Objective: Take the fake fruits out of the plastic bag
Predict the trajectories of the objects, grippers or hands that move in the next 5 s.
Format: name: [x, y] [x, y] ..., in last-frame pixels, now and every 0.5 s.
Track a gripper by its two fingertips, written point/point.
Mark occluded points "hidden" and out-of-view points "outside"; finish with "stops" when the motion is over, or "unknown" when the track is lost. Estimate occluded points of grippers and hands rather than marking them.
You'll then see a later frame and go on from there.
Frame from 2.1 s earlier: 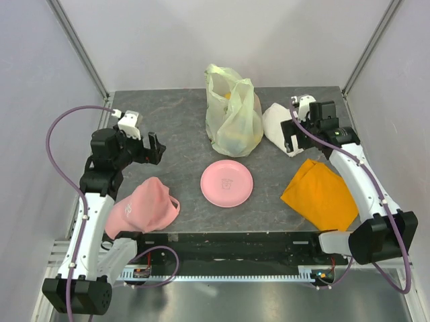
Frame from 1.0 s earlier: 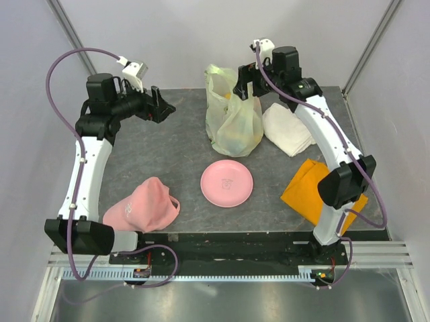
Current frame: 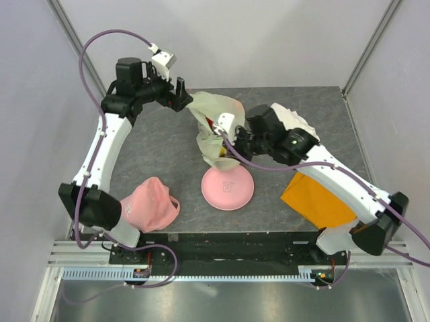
pale green plastic bag: [220, 129] [222, 132] [224, 134] [214, 120] [198, 123] [199, 129] [201, 132] [200, 135] [199, 140] [199, 143] [200, 145]
yellow banana: [224, 149] [230, 148] [231, 148] hidden [210, 116] [213, 132] hidden hidden hidden [220, 144] [219, 147]
red apple: hidden hidden hidden hidden [200, 125] hidden hidden [203, 132] [206, 137] [209, 141] [208, 141]
robot's left gripper: [174, 87]/[191, 98] [175, 92]/[190, 106] [190, 115]/[194, 125] [174, 76]/[174, 76] [157, 67]/[157, 67] [168, 153]/[168, 153] [174, 139]/[174, 139] [168, 132]/[168, 132] [161, 140]/[161, 140] [158, 169]/[158, 169] [155, 170]/[155, 170]
robot's right gripper: [225, 155]/[226, 154] [234, 155]/[235, 153] [235, 154]/[236, 151] [239, 103]/[239, 103] [238, 71]/[238, 71] [246, 139]/[256, 124] [212, 127]/[216, 116] [208, 134]/[215, 126] [236, 141]/[245, 132] [235, 157]/[244, 145] [235, 168]/[244, 155]

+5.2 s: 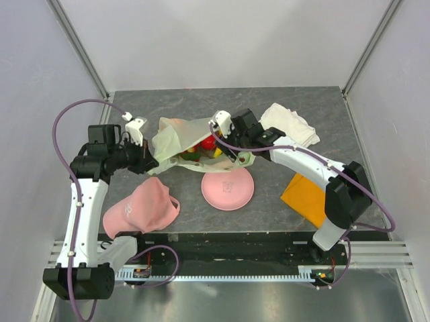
pale green plastic bag: [200, 145] [202, 140] [202, 138] [204, 136] [204, 136] [203, 136] [206, 136] [207, 136] [207, 136] [205, 137] [203, 138]
yellow banana: [219, 148] [221, 143] [222, 138] [223, 135] [227, 149] [232, 173] [231, 181] [231, 176] [231, 174] stops
robot's left gripper: [158, 163]/[158, 163] [167, 146]/[167, 146] [169, 146]/[169, 146] [169, 145]/[169, 145] [169, 135]/[169, 135] [167, 134]/[167, 134] [166, 133]/[166, 133] [167, 134]/[167, 134] [167, 134]/[167, 134] [167, 133]/[167, 133] [167, 149]/[167, 149]
robot's right gripper: [226, 154]/[235, 141] [224, 138]/[235, 131] [217, 133]/[226, 127] [221, 134]/[225, 132] [225, 142]/[228, 138] [223, 167]/[223, 160] [222, 178]/[221, 172] [221, 173]/[220, 167] [223, 170]/[221, 165] [226, 173]/[222, 153] [214, 137]/[215, 131]

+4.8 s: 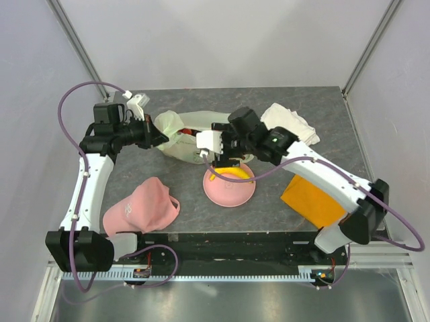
red apple: hidden [210, 140] [212, 141] [211, 139] [212, 134] [213, 137] [215, 146] [217, 157] [215, 182] [214, 189] [216, 191]
robot's left gripper: [168, 139]/[168, 139] [166, 158]/[166, 158] [153, 172]/[153, 172] [160, 167]/[160, 167] [165, 166]/[165, 166] [166, 166]/[166, 166] [171, 160]/[171, 160] [173, 153]/[174, 153] stops
robot's right gripper: [221, 158]/[220, 135] [212, 151]/[212, 149] [235, 157]/[238, 151] [216, 145]/[226, 132] [209, 142]/[223, 132] [205, 135]/[216, 129] [215, 136]/[225, 126] [213, 167]/[218, 154] [212, 194]/[216, 183] [210, 195]/[215, 184] [211, 187]/[218, 173]

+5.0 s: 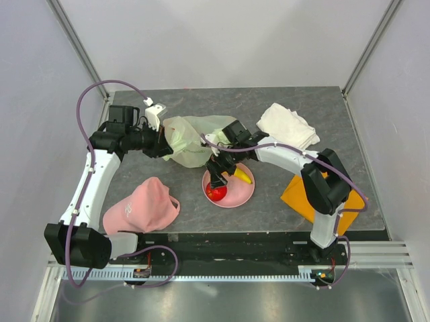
pale green plastic bag: [204, 140] [204, 140] [206, 140] [206, 140] [207, 140] [209, 140] [211, 140] [212, 140] [212, 140] [212, 142] [205, 145]
red apple: [216, 191] [215, 191] [217, 191] [226, 186] [229, 181] [222, 189] [214, 187] stops
robot's left gripper: [173, 151]/[173, 151] [173, 147]/[173, 148] [173, 147]/[173, 147] [173, 147]/[173, 147] [173, 147]/[173, 147] [173, 149]/[173, 149] [173, 149]/[173, 149] [174, 150]/[175, 150] [175, 149]/[175, 149] [170, 159]/[170, 159] [164, 172]/[164, 172]
robot's right gripper: [211, 187]/[218, 173] [211, 185]/[217, 168] [211, 187]/[221, 170] [213, 191]/[223, 173] [226, 183]/[236, 171] [219, 194]/[226, 186] [214, 188]/[222, 182] [219, 190]/[228, 182] [226, 189]/[234, 179] [213, 142]/[218, 130] [217, 144]/[217, 144]

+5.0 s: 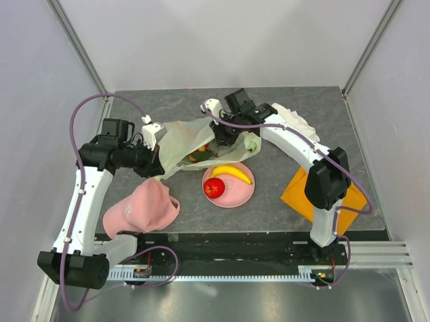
pale green plastic bag: [205, 145] [196, 146] [198, 145] [198, 145] [200, 144] [201, 144] [206, 141] [231, 129] [246, 135] [236, 140] [231, 140]
yellow lemon-like fruit: hidden [179, 152] [179, 152] hidden [183, 148] [182, 148] hidden hidden hidden [217, 149] [215, 154]
robot's left gripper: [164, 172]/[164, 172] [151, 171]/[151, 171] [153, 171]/[153, 171] [155, 166]/[155, 166] [156, 169]/[156, 169] [160, 172]/[160, 172] [171, 154]/[171, 154] [209, 107]/[209, 107] [211, 137]/[211, 137] [204, 155]/[204, 155] [196, 167]/[196, 167]
robot's right gripper: [217, 144]/[217, 144] [216, 124]/[216, 124] [200, 146]/[203, 141] [182, 164]/[184, 159] [178, 155]/[186, 146] [177, 154]/[189, 142] [196, 142]/[210, 131] [267, 117]/[285, 110] [274, 141]/[293, 132] [234, 146]/[247, 136] [225, 162]/[238, 149]

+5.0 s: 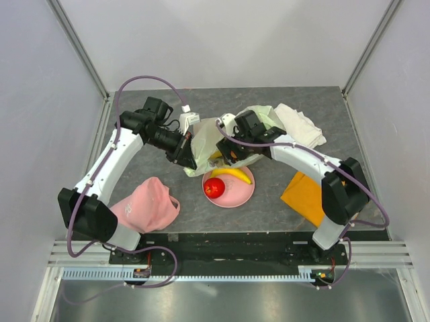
yellow lemon-like fruit: [216, 154] [214, 151] [213, 150] [214, 149] [214, 146] [209, 144] hidden hidden [244, 147] [244, 136] [242, 136]
robot's left gripper: [196, 167]/[196, 167] [193, 164]/[193, 164] [193, 163]/[193, 163] [192, 162]/[192, 162] [189, 163]/[189, 163] [189, 164]/[189, 164] [190, 160]/[190, 160] [192, 155]/[192, 155] [194, 155]/[194, 155] [194, 156]/[194, 156] [192, 158]/[192, 158]
robot's right gripper: [226, 161]/[238, 149] [209, 147]/[222, 135] [208, 152]/[221, 140] [211, 159]/[222, 148] [207, 154]/[219, 142] [205, 155]/[215, 145] [215, 147]/[224, 135] [234, 152]/[244, 139] [242, 154]/[257, 140] [235, 145]/[249, 135] [233, 146]/[247, 138]

